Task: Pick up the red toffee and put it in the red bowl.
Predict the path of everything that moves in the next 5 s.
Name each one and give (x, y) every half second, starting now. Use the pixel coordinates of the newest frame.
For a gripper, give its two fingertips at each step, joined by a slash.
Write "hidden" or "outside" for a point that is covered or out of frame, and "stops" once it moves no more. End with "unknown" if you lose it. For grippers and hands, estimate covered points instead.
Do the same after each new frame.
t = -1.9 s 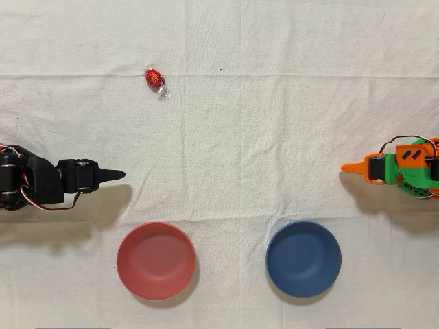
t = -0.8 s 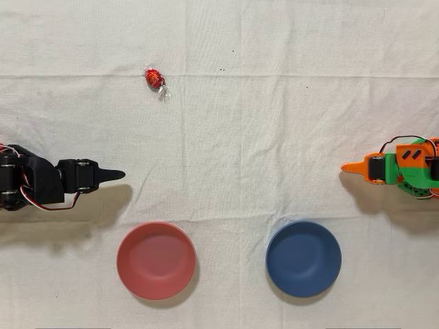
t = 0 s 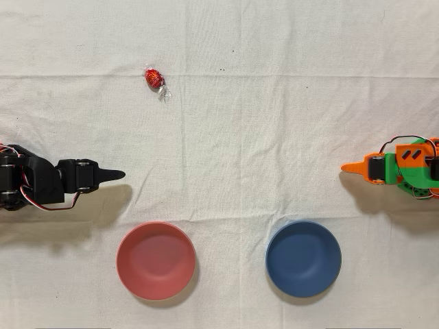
gripper: (123, 174)/(123, 174) (123, 174)/(123, 174) (124, 171)/(124, 171) (122, 170)/(122, 170) (135, 143)/(139, 139) (130, 111)/(145, 94) (135, 97)/(149, 76) (147, 93)/(160, 74) (142, 89)/(155, 70) (145, 90)/(157, 73) (152, 88)/(164, 70)

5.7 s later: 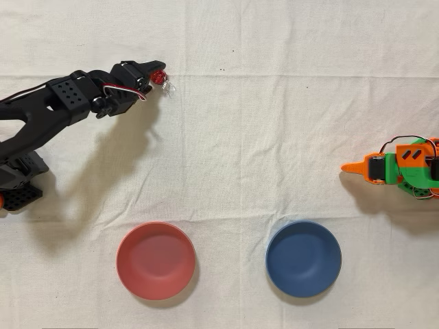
red wrapped toffee: (159, 77) (158, 77) (159, 75) (160, 74) (158, 89) (155, 108) (154, 131) (163, 167) (169, 205) (165, 253) (160, 276)
gripper: (149, 88)/(161, 70) (146, 84)/(157, 65) (151, 80)/(159, 65) (152, 79)/(157, 70) (150, 89)/(154, 82) (140, 102)/(144, 95) (150, 128)/(155, 122) (163, 163)/(169, 158) (168, 204)/(174, 199) (168, 251)/(174, 248) (158, 278)/(165, 276)

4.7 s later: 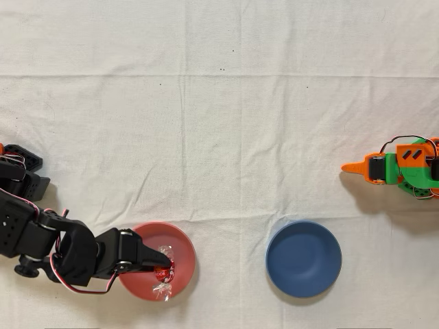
red wrapped toffee: (164, 273) (157, 278) (154, 280) (168, 262) (175, 248) stops
gripper: (163, 267)/(169, 265) (158, 276)/(164, 275) (153, 274)/(159, 273) (154, 273)/(162, 271) (153, 275)/(177, 272) (154, 274)/(179, 271) (156, 267)/(181, 265) (161, 225)/(180, 219) (154, 182)/(165, 177) (149, 174)/(150, 174) (139, 174)/(139, 174)

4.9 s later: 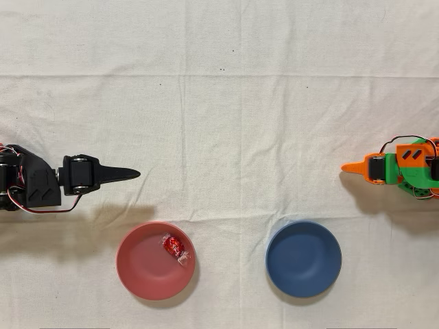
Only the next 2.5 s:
gripper: (141, 174)/(141, 174) (136, 173)/(136, 173) (128, 174)/(128, 174) (124, 174)/(124, 174) stops

